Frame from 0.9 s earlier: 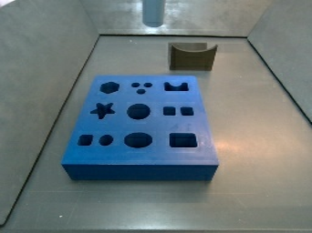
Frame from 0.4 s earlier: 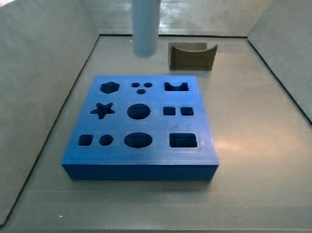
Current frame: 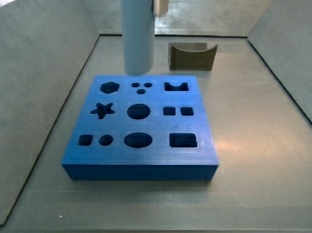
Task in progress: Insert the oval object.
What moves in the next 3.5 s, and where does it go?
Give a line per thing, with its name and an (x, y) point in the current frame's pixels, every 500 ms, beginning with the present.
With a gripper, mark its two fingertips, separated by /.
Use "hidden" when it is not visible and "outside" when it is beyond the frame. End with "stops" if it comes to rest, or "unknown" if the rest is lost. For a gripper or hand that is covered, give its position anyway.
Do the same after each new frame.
light blue oval peg: (138, 28) (134, 48) (133, 66) (139, 78) (141, 90) (139, 99) (138, 107) (136, 114)
robot gripper: (159, 15)/(133, 5) (153, 49)/(127, 37) (147, 72)/(128, 58) (148, 85)/(135, 71) (148, 99)/(138, 84) (142, 108)/(139, 91) (137, 117)/(141, 98) (133, 124)/(142, 104)

